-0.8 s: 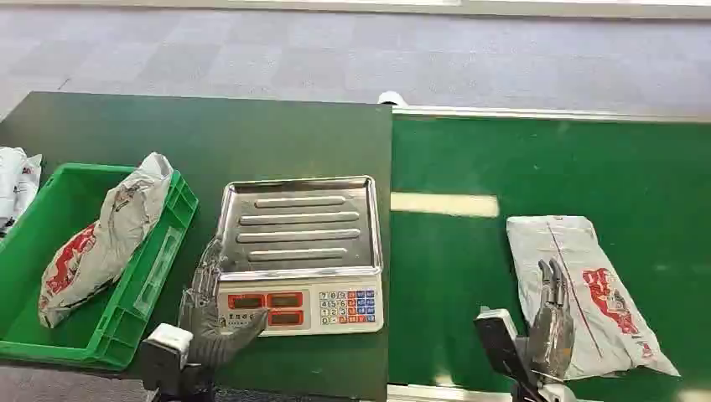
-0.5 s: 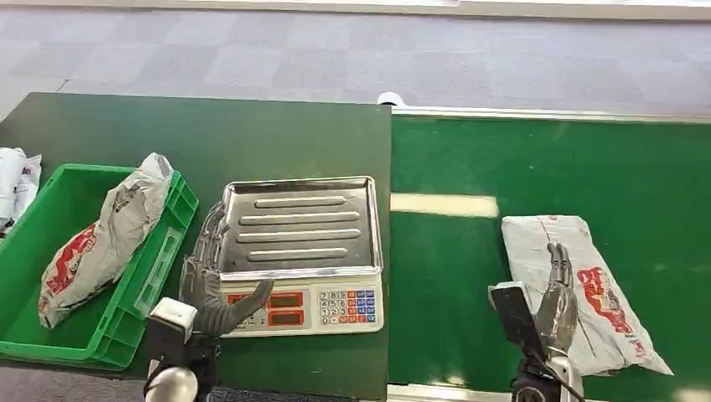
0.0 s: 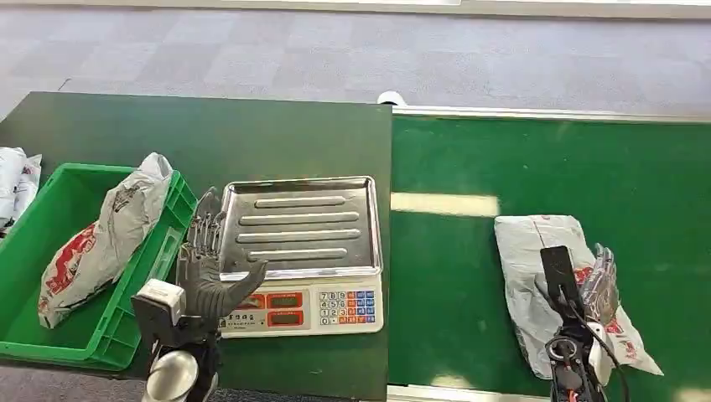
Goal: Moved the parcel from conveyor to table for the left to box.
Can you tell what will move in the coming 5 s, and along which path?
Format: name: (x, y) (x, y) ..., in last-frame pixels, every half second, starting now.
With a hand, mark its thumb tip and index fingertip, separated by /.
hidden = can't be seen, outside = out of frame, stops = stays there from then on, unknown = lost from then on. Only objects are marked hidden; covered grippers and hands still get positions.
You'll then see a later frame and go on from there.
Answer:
grey plastic parcel with red print: (563, 298) (556, 294) (548, 289) (520, 239) (439, 174) (348, 198) (322, 229) stops
left robot hand: (264, 262)/(213, 189) (264, 259)/(214, 189) (265, 258)/(217, 191) (258, 256)/(208, 191) (235, 237)/(172, 176) (199, 209)/(122, 153) (174, 197)/(88, 146) (185, 198)/(103, 142) (219, 205)/(146, 132) (282, 214)/(238, 129) (335, 229)/(326, 150)
right robot hand: (539, 278)/(599, 245) (538, 279)/(579, 259) (535, 276)/(562, 264) (514, 224)/(535, 211) (440, 157)/(453, 140) (343, 187)/(345, 157) (308, 227)/(301, 179) (316, 218)/(328, 157) (335, 198)/(390, 112) (360, 195)/(439, 105) (371, 199)/(462, 104)

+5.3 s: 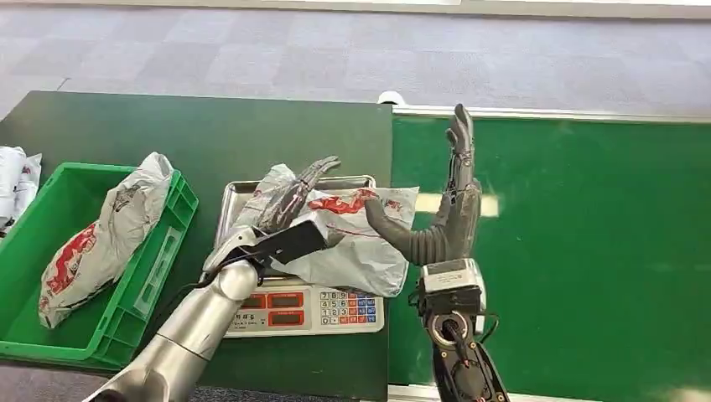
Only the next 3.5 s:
grey plastic parcel with red print: (327, 232) (329, 229) (325, 220) (324, 180) (189, 153) (75, 163) (12, 186) (27, 211)
left robot hand: (343, 234)/(338, 159) (359, 243)/(369, 198) (355, 240)/(361, 211) (315, 175)/(307, 151) (177, 142)/(148, 124) (73, 135)/(46, 125) (4, 156)/(0, 149) (13, 187)/(0, 172)
right robot hand: (370, 201)/(461, 105) (362, 201)/(451, 104) (354, 200)/(432, 102) (362, 201)/(441, 108) (371, 208)/(453, 124) (366, 215)/(443, 131) (360, 219)/(432, 133) (358, 219)/(430, 134)

